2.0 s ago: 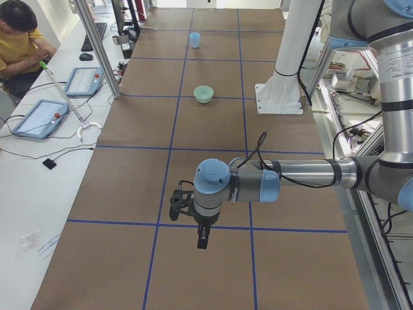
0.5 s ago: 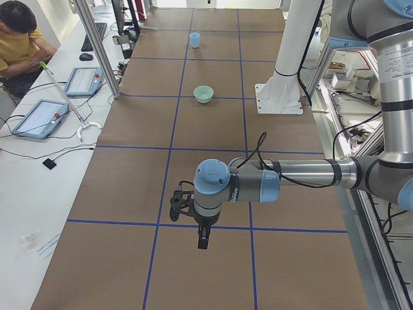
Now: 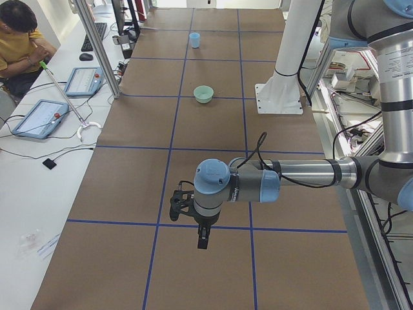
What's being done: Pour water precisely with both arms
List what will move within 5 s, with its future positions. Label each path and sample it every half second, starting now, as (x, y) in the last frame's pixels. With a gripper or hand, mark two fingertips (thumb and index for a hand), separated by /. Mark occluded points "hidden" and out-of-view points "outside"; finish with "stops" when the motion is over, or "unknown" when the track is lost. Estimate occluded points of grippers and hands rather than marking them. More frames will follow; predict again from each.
hand on the left: (40, 46)/(49, 51) (41, 48)/(49, 53) (42, 50)/(48, 54) (40, 50)/(47, 54) (41, 50)/(47, 54) (41, 50)/(48, 54) (38, 46)/(45, 49) (38, 44)/(46, 47) (39, 43)/(48, 46) (34, 34)/(40, 34) outside
robot's left gripper: (202, 244)/(205, 218) (198, 236)/(202, 212) (171, 202)/(182, 181) (161, 166)/(169, 147) (168, 142)/(175, 127) (186, 123)/(191, 109) (201, 106)/(203, 95) (203, 102)/(204, 92) (202, 106)/(204, 96) (205, 106)/(206, 98) (206, 101)/(206, 101)

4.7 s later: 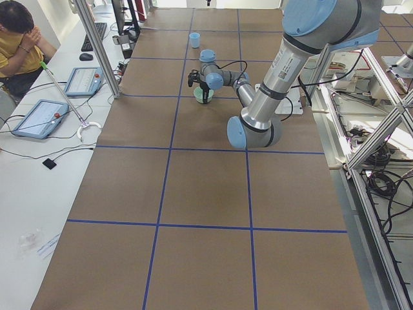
light green bowl: (203, 94) (204, 91) (201, 100) (197, 115) (192, 130) (192, 147) (194, 165) (195, 179) stops
hand on the left: (31, 30)/(37, 28) outside outside outside (30, 81)/(30, 89) (24, 86)/(25, 94) (16, 93)/(18, 102) (9, 98)/(12, 107) stops
robot's left gripper: (205, 105)/(206, 100) (205, 99)/(205, 99) (199, 98)/(199, 97) (197, 113)/(197, 113) (193, 135)/(193, 135) (195, 160)/(195, 160) (200, 174)/(199, 174) (199, 187)/(199, 186) (199, 190)/(198, 185) (193, 196)/(191, 178) (179, 205)/(181, 185)

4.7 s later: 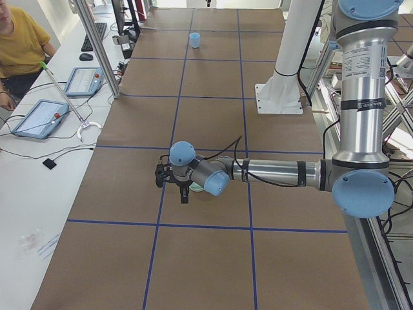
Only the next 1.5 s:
robot's left gripper: (186, 199)/(186, 180) (176, 211)/(179, 190) (174, 215)/(178, 193) (169, 212)/(174, 190)

